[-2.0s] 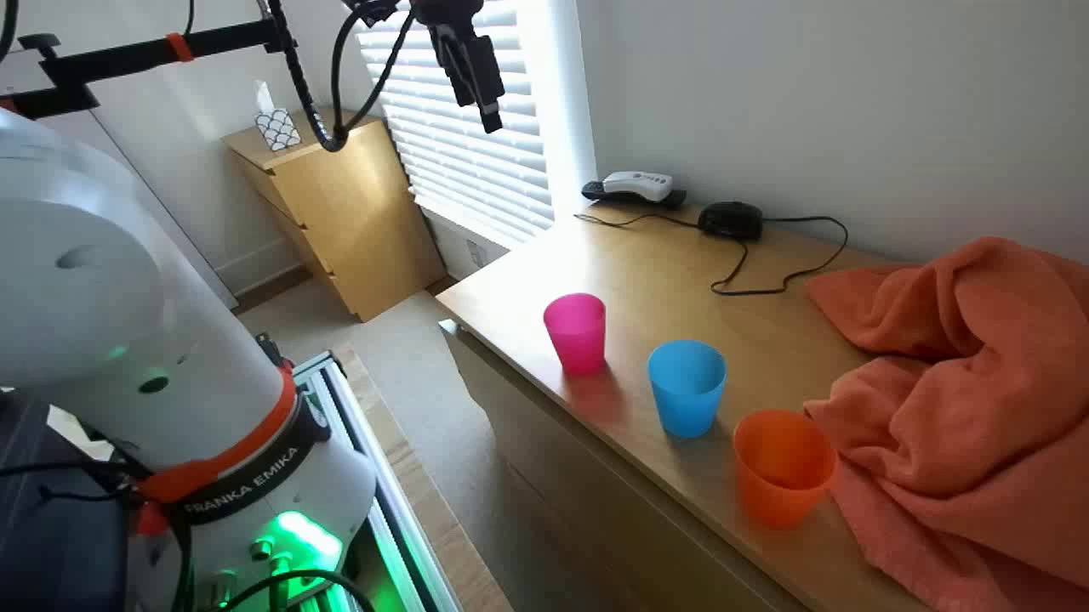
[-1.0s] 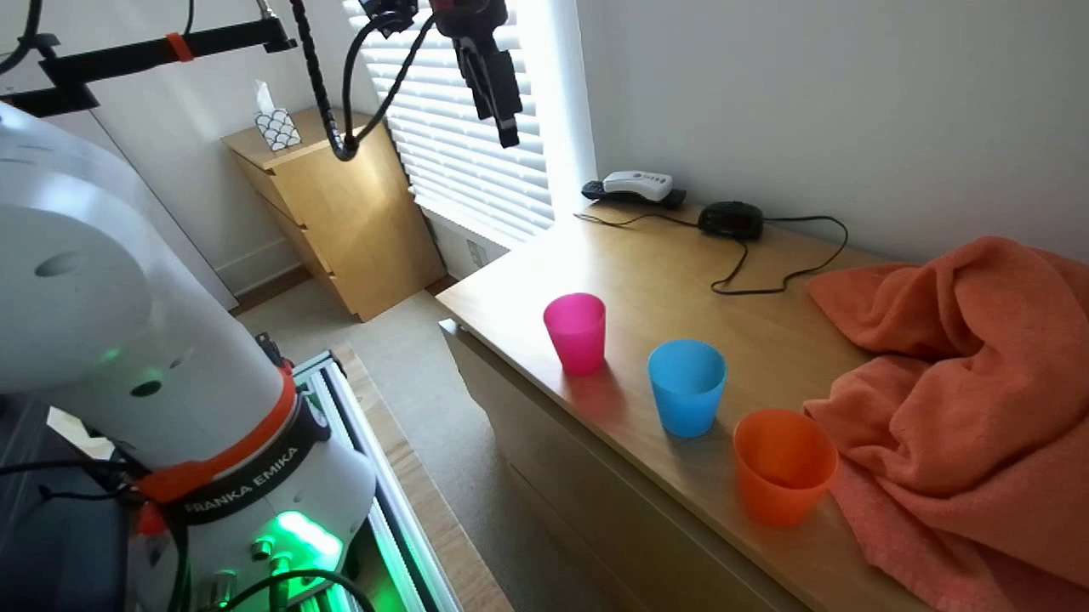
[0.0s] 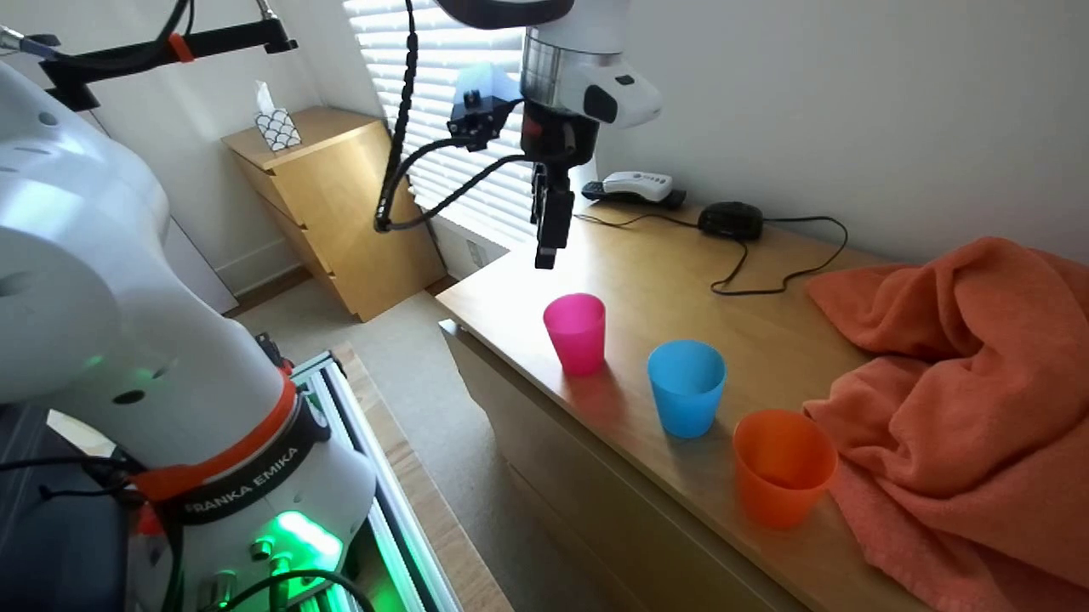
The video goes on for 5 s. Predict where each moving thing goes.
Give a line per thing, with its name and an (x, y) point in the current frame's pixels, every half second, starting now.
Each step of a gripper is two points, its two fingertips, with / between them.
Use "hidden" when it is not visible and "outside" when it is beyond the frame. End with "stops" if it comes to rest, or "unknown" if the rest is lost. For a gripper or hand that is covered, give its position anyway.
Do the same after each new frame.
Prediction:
pink plastic cup: (575, 333) (575, 333) (575, 333) (575, 335) (585, 316) (617, 275) (634, 274) (641, 278) (629, 287) (618, 295) (609, 306)
gripper: (544, 267)/(537, 226) (561, 288)/(554, 246) (565, 310)/(561, 271) (567, 317)/(565, 300) (584, 292)/(584, 290) (616, 252)/(616, 250) (637, 246)/(637, 244) (638, 256)/(638, 254) (628, 274)/(636, 252) (613, 285)/(631, 251) (590, 304)/(621, 277)

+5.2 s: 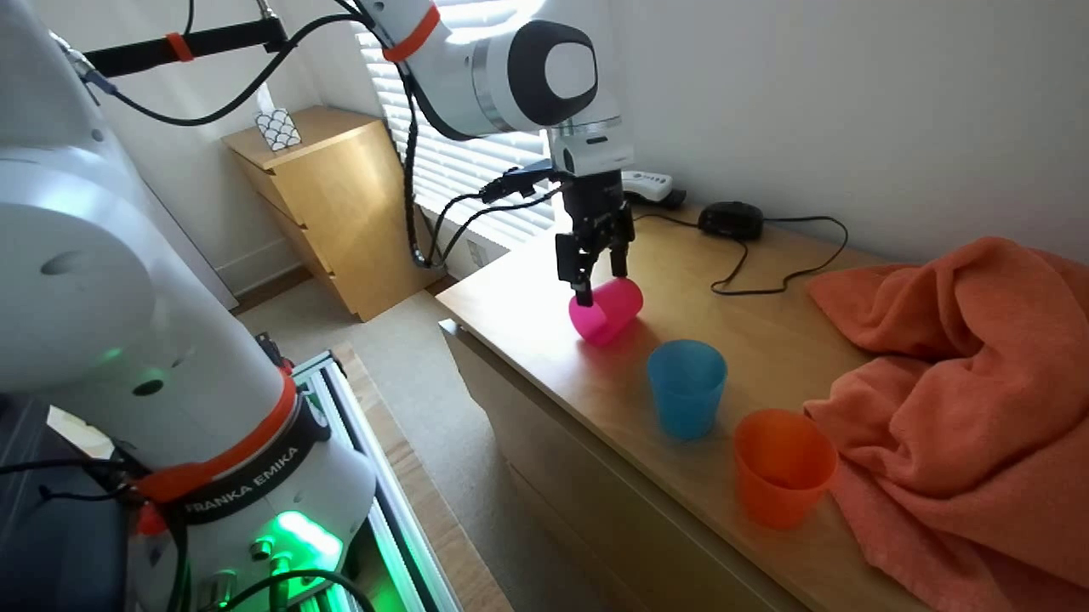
pink plastic cup: (606, 311) (604, 306) (602, 305) (588, 302) (571, 296) (567, 295) (569, 296) (565, 293) (572, 277) (579, 260) (596, 253)
gripper: (587, 304)/(618, 277) (583, 290)/(609, 260) (600, 258)/(603, 228) (608, 264)/(588, 234) (613, 268)/(582, 240) (604, 285)/(570, 256) (595, 293)/(563, 265) (586, 303)/(557, 279) (586, 293)/(563, 273) (582, 263)/(569, 244) (611, 251)/(604, 233)

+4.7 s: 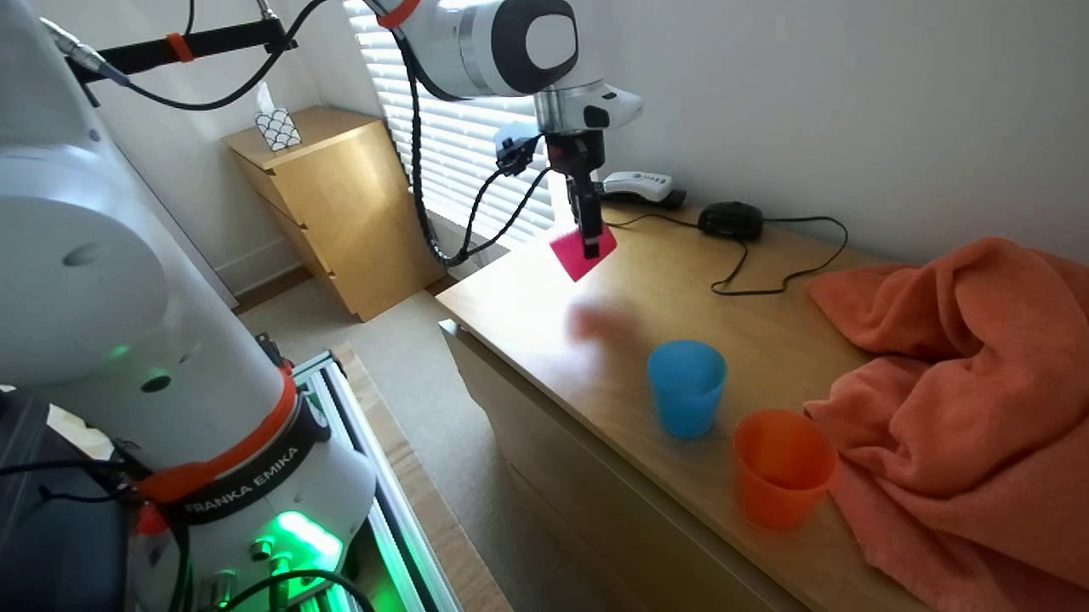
pink plastic cup: (582, 252) (607, 255) (633, 258) (638, 261) (638, 257) (642, 262) (643, 259) (637, 266) stops
gripper: (591, 256)/(582, 237) (632, 250)/(628, 231) (637, 265)/(639, 245) (642, 268)/(645, 247) (644, 261)/(643, 241) (648, 266)/(646, 245) (649, 262)/(646, 242) (647, 263)/(643, 238) (656, 245)/(647, 220) (661, 245)/(649, 221) (687, 288)/(687, 258)

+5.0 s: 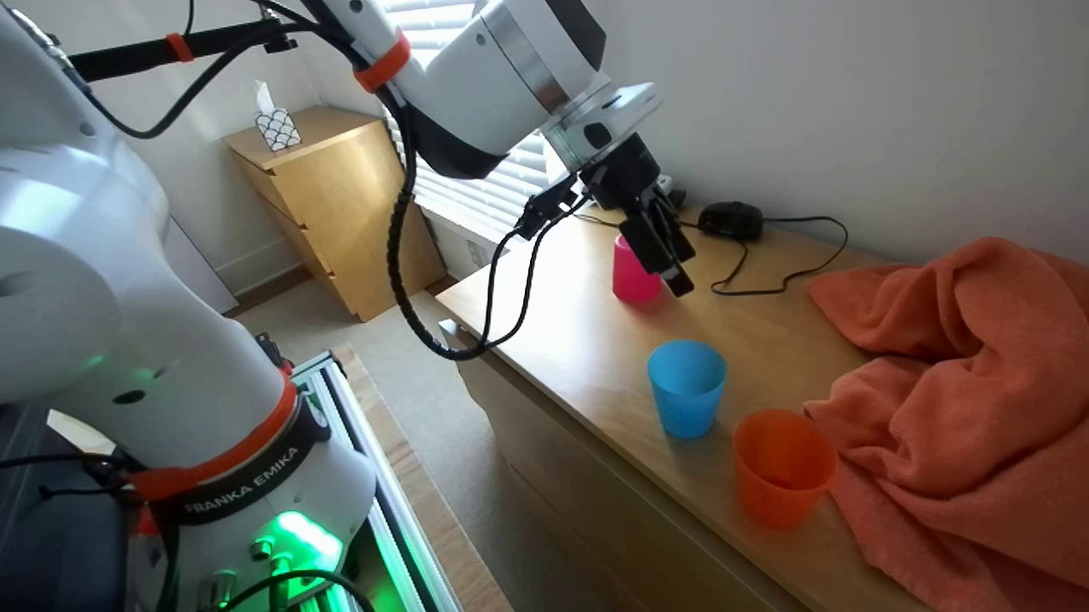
blue plastic cup: (686, 388) (686, 388) (686, 388) (690, 379) (691, 369) (691, 358) stops
gripper: (687, 288)/(687, 258) (697, 338)/(710, 299) (686, 354)/(699, 312) (697, 344)/(704, 300) (698, 338)/(702, 296) (708, 306)/(707, 265) (704, 300)/(724, 256) (706, 284)/(742, 237) (684, 316)/(739, 281) (671, 339)/(737, 313) (663, 367)/(728, 347)

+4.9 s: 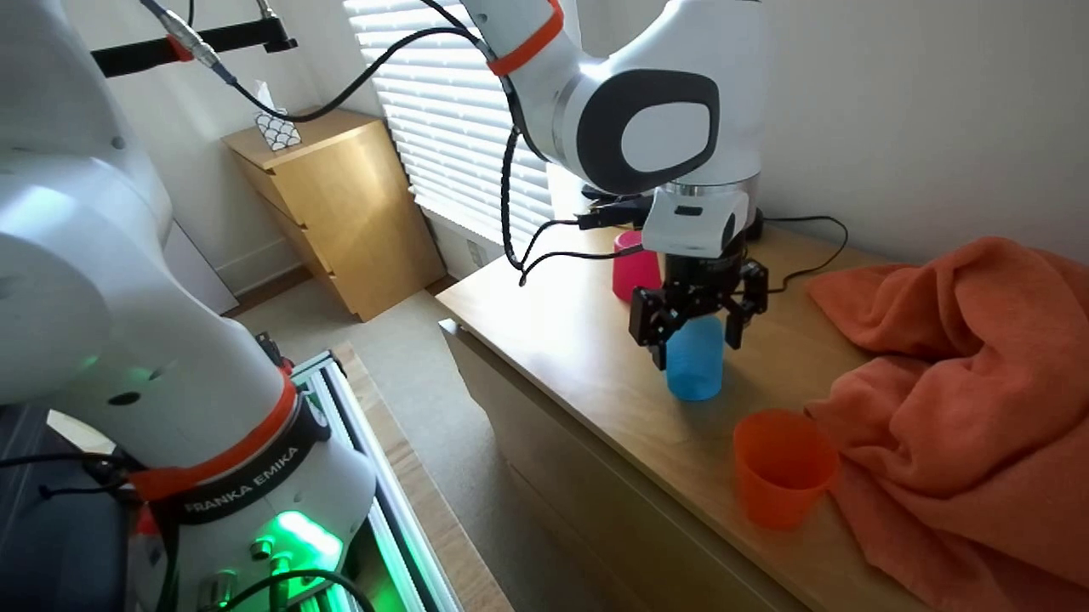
blue plastic cup: (691, 355) (702, 352) (713, 349) (718, 344) (723, 325) (731, 302) (744, 291) (766, 303) (764, 324) (759, 329) (755, 328)
gripper: (661, 365)/(727, 345) (681, 367)/(731, 350) (692, 368)/(739, 348) (698, 360)/(739, 338) (714, 345)/(748, 321) (726, 313)/(751, 288) (736, 309)/(760, 283) (758, 317)/(785, 289) (763, 340)/(787, 313) (750, 356)/(775, 330) (747, 349)/(774, 323)

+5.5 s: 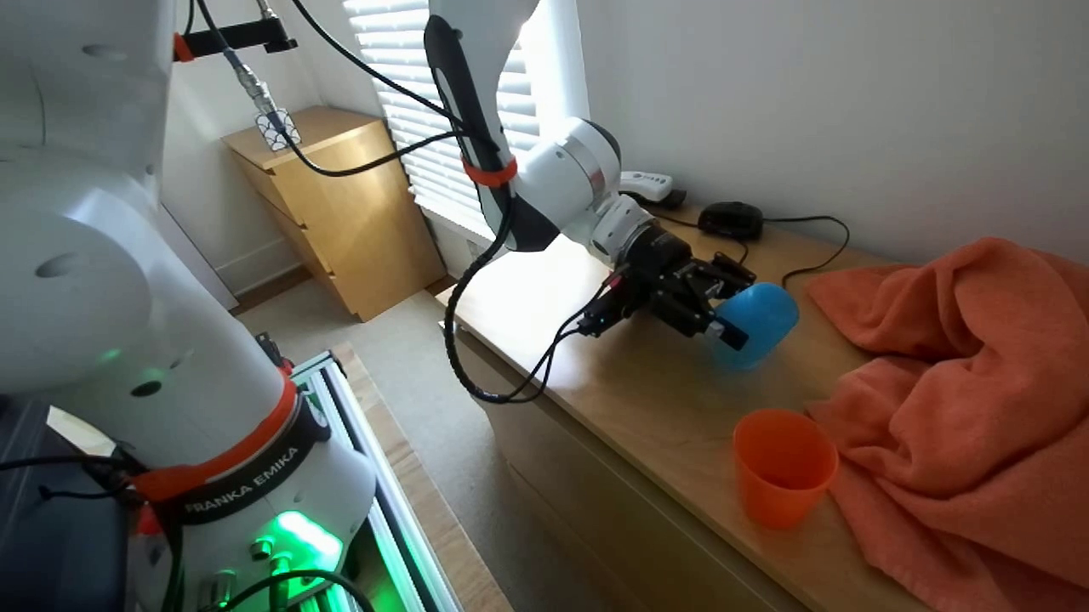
gripper: (746, 338)/(773, 313) (736, 332)/(770, 300) (749, 325)/(783, 296) (792, 315)/(832, 280) (793, 311)/(831, 277) (809, 291)/(847, 256) (830, 341)/(868, 298) (816, 395)/(852, 344) (803, 420)/(843, 369) (801, 431)/(838, 377) (828, 416)/(859, 360)

